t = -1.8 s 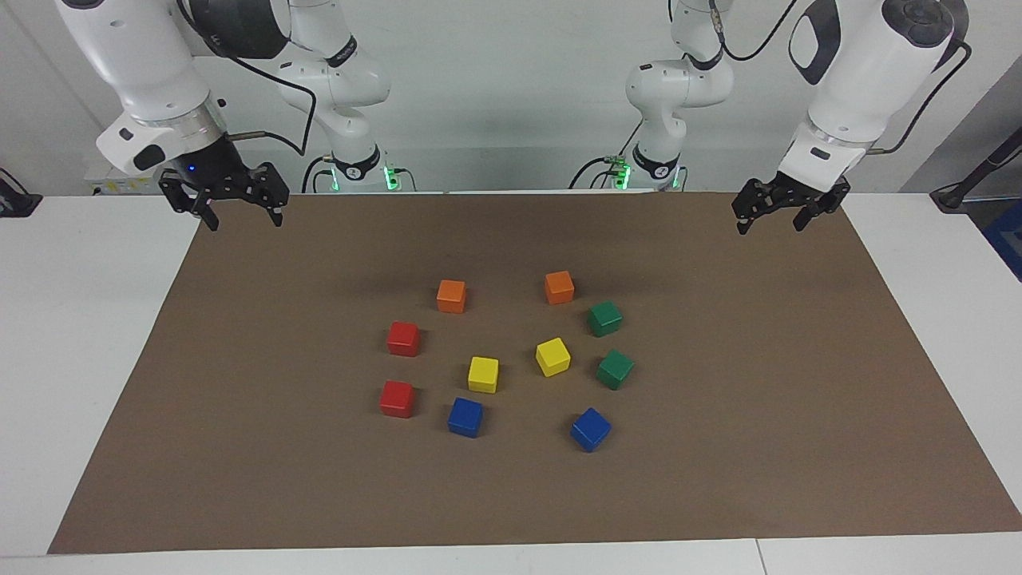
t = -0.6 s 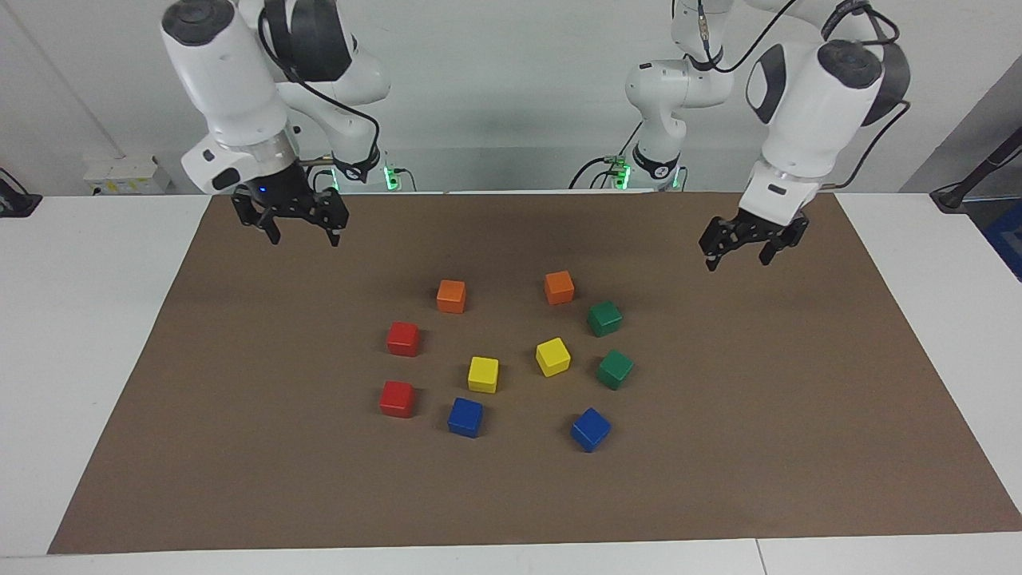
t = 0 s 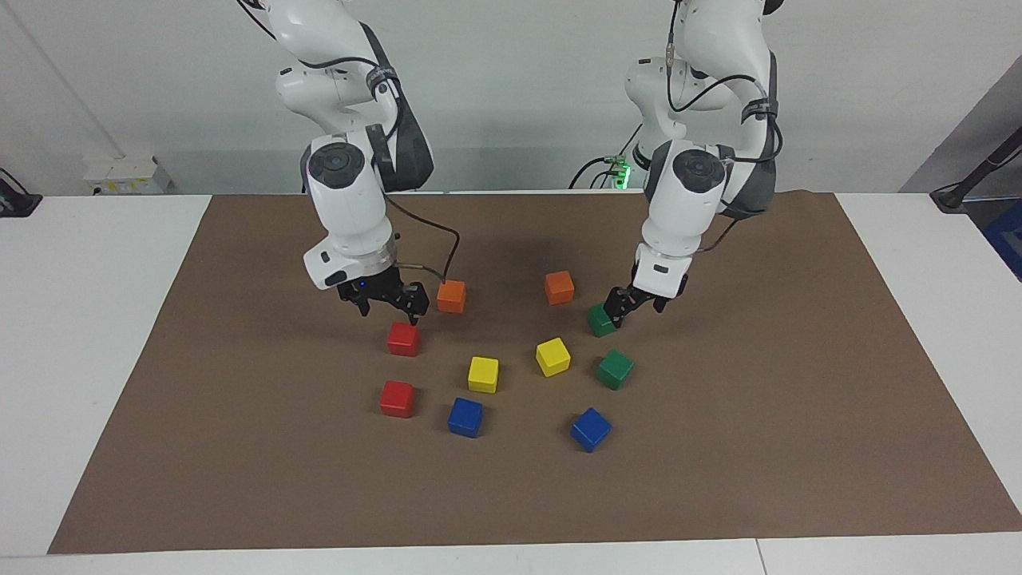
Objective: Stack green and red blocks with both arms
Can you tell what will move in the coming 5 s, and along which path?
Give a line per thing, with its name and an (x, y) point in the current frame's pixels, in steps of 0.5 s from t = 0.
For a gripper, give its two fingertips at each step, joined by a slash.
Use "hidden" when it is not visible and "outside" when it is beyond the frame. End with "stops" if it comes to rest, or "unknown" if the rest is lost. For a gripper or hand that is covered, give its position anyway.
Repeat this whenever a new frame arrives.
red block: (402, 339) (402, 339) (402, 340) (401, 341) (336, 331) (278, 330) (263, 340) stops
green block: (604, 318) (605, 319) (611, 319) (690, 325) (741, 338) stops
green block: (615, 369) (615, 369) (615, 369) (615, 369) (615, 369) (615, 369) (615, 369) (615, 369) (615, 369) (633, 363) (760, 321)
robot's left gripper: (619, 325)/(657, 311) (594, 331)/(629, 317) (594, 332)/(616, 321) (683, 331)/(707, 326) (732, 346)/(756, 344) (729, 350)/(760, 347) (698, 356)/(735, 340) (621, 383)/(649, 354) (608, 390)/(634, 362) (623, 377)/(640, 361) (752, 322)/(777, 317)
robot's right gripper: (368, 314)/(413, 323) (377, 326)/(419, 335) (384, 336)/(424, 346) (395, 342)/(418, 346) (352, 339)/(377, 341) (254, 329)/(280, 329) (257, 345)/(283, 345) (255, 349)/(282, 348) (233, 344)/(281, 342) (331, 351)/(378, 358) (369, 384)/(414, 393)

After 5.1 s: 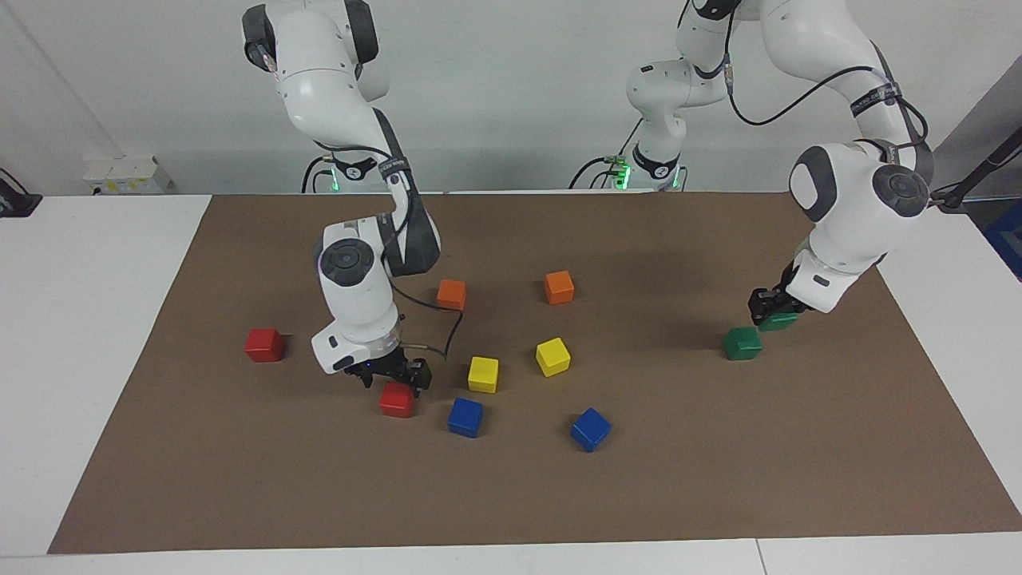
red block: (398, 399) (398, 399) (398, 399) (394, 401) (388, 400) (306, 361) (248, 337) stops
green block: (778, 315) (758, 328) stops
robot's left gripper: (758, 321)/(784, 317) (744, 331)/(769, 330) (740, 337)/(765, 337) (733, 336)/(771, 336) (750, 313)/(796, 312) (761, 268)/(811, 267) (746, 231)/(797, 231) (749, 235)/(799, 234) stops
robot's right gripper: (370, 385)/(415, 394) (373, 392)/(417, 401) (372, 395)/(415, 404) (382, 404)/(411, 410) (381, 404)/(406, 409) (298, 366)/(325, 370) (234, 338)/(260, 340) stops

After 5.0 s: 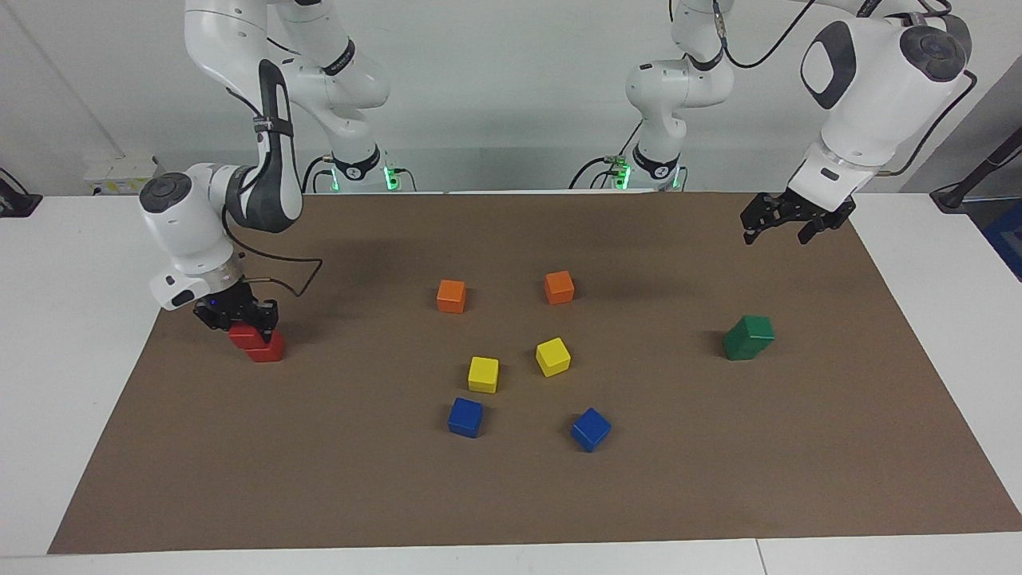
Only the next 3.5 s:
robot's right gripper: (240, 339)/(266, 340) (226, 336)/(272, 337) (218, 308)/(272, 304) (203, 237)/(263, 231) (206, 219)/(266, 213) stops

